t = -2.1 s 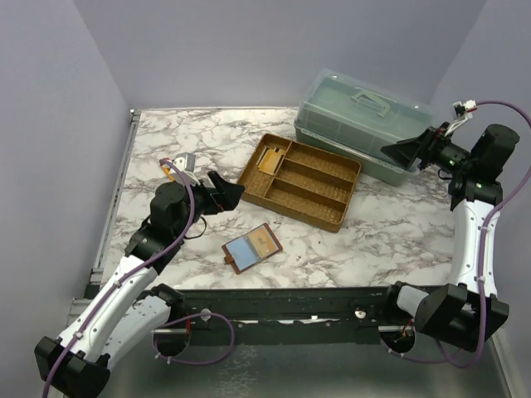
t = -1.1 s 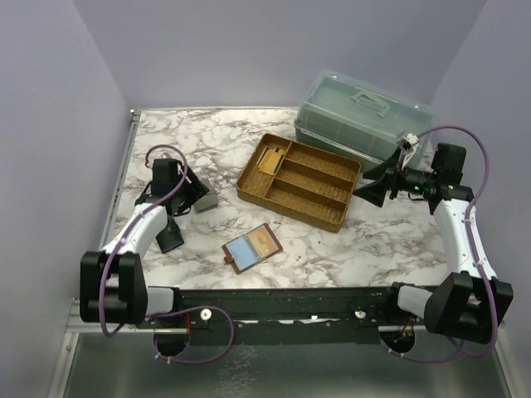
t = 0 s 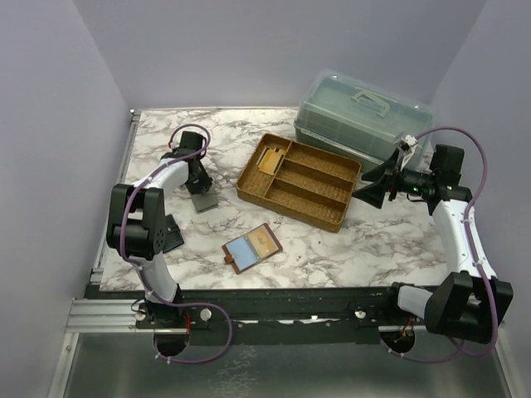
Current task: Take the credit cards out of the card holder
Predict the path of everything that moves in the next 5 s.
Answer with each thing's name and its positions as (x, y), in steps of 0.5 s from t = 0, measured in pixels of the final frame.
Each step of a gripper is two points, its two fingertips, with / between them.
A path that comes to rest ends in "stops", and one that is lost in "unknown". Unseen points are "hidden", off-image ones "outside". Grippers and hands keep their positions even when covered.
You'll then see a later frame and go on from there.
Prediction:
grey card holder: (204, 198) (209, 203) (214, 207) (262, 216) (287, 224) (299, 227) hidden (304, 230) (298, 227) (291, 223) (287, 222)
robot's left gripper: (202, 190)/(207, 188) (205, 192)/(205, 192) (214, 198)/(214, 198) (272, 210)/(272, 210) (296, 216)/(296, 216) (302, 218)/(302, 218) (339, 227)/(345, 227) (287, 224)/(305, 228) (284, 236)/(301, 240) (302, 235)/(303, 235) (285, 228)/(286, 229)
robot's right gripper: (353, 192)/(362, 176) (353, 193)/(362, 177) (338, 204)/(342, 187) (302, 218)/(304, 203) (296, 209)/(306, 203) (296, 212)/(297, 211) (300, 206)/(302, 205) (300, 213)/(301, 210) (302, 218)/(301, 216) (303, 220)/(301, 214) (307, 229)/(301, 220)

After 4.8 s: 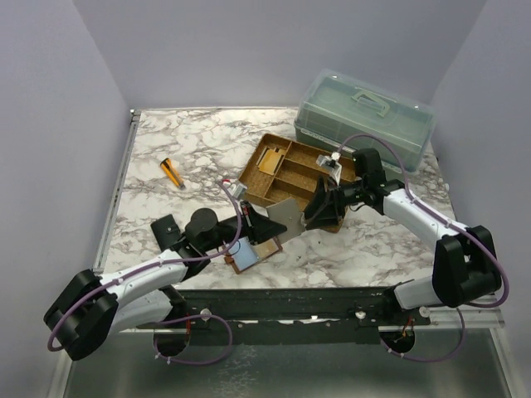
grey card holder: (286, 221) (289, 223) (292, 226) (293, 226) (295, 228) (295, 231) (297, 230) (297, 230) (297, 231) (298, 230) (294, 226)
robot's left gripper: (285, 226)/(286, 227) (287, 228)/(288, 229) (290, 231)/(290, 232) (291, 232)/(292, 233) (292, 232)/(293, 233) (292, 235)/(292, 237) (293, 234)/(294, 235) (293, 234)/(293, 235) (293, 236)/(293, 237) (295, 234)/(295, 236) (275, 216)/(286, 225)

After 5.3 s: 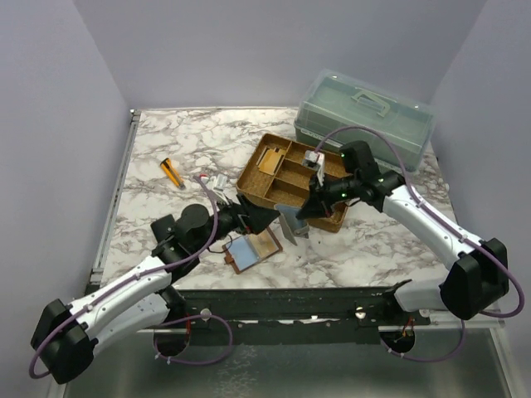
grey card holder: (291, 223) (291, 226) (286, 232) (290, 237) stops
robot's left gripper: (263, 210)/(279, 212) (270, 225)/(292, 222) (265, 231)/(271, 230) (258, 231)/(272, 230) (260, 236)/(271, 236) (270, 244)/(278, 241) (272, 245)/(280, 242) (270, 246)/(280, 243) (275, 244)/(278, 244) (278, 240)/(279, 240) (278, 240)/(282, 240)
robot's right gripper: (298, 215)/(298, 214) (300, 218)/(300, 218) (299, 222)/(299, 221) (306, 227)/(306, 227) stops

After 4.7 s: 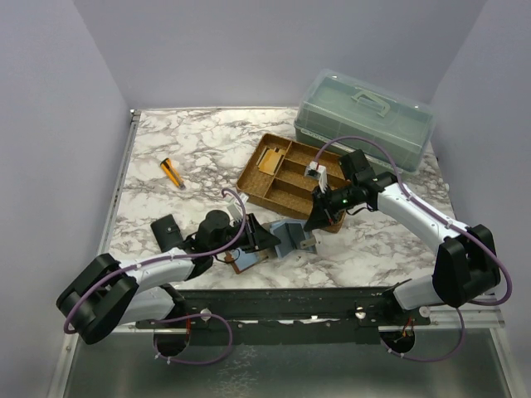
grey card holder: (291, 239) (291, 239) (291, 239) (291, 239) (291, 240) (291, 244) (295, 246) (298, 247) (302, 248) stops
robot's left gripper: (278, 241)/(280, 240) (278, 238)/(281, 239) (281, 242)/(285, 242) (283, 239)/(286, 239) (276, 237)/(281, 236) (277, 239)/(283, 238) (277, 244)/(283, 242) (279, 243)/(285, 242) (280, 242)/(286, 241) (278, 238)/(284, 236) (285, 238)/(290, 236)
robot's right gripper: (305, 228)/(305, 228) (305, 228)/(305, 228) (305, 228)/(305, 228) (305, 227)/(305, 227) (305, 228)/(305, 227) (304, 232)/(304, 232) (305, 236)/(307, 234) (307, 230)/(315, 221) (299, 236)/(303, 229) (298, 240)/(300, 239) (300, 240)/(301, 239)

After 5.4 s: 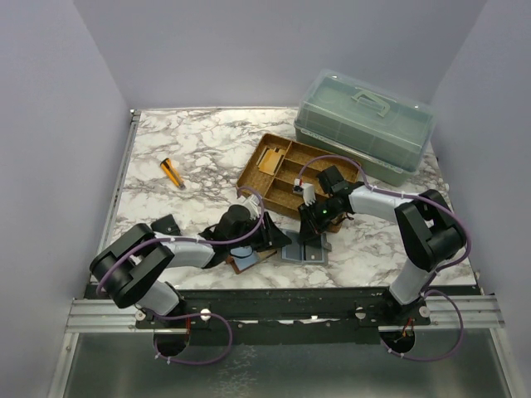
robot's right gripper: (299, 240)/(301, 239) (299, 241)/(301, 240) (299, 241)/(300, 240) (298, 241)/(300, 240) (298, 242)/(299, 241) (297, 242)/(299, 241) (294, 241)/(299, 236) (296, 247)/(298, 236) (296, 261)/(293, 241) (296, 257)/(293, 235) (294, 265)/(290, 240)

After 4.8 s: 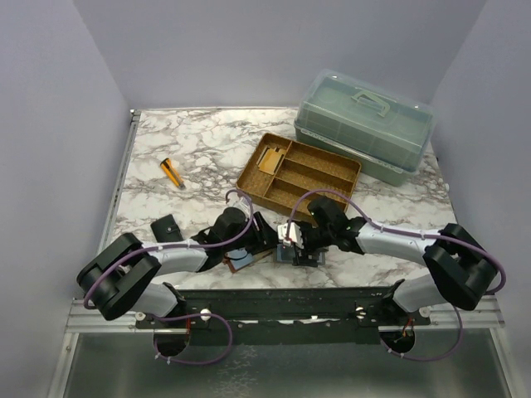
robot's left gripper: (277, 244)/(285, 239) (277, 245)/(284, 241) (277, 242)/(284, 237) (280, 239)/(288, 235) (280, 240)/(288, 236) (280, 240)/(289, 237) (279, 240)/(287, 237) (281, 241)/(290, 238) (285, 243)/(294, 239) (288, 243)/(296, 238) (284, 245)/(292, 240)
robot's right gripper: (293, 264)/(289, 239) (293, 262)/(290, 239) (292, 256)/(291, 239) (292, 255)/(292, 240) (292, 253)/(292, 239) (295, 249)/(295, 241) (298, 245)/(298, 243) (298, 245)/(298, 243) (302, 245)/(303, 241) (305, 245)/(306, 235) (313, 247)/(314, 242)

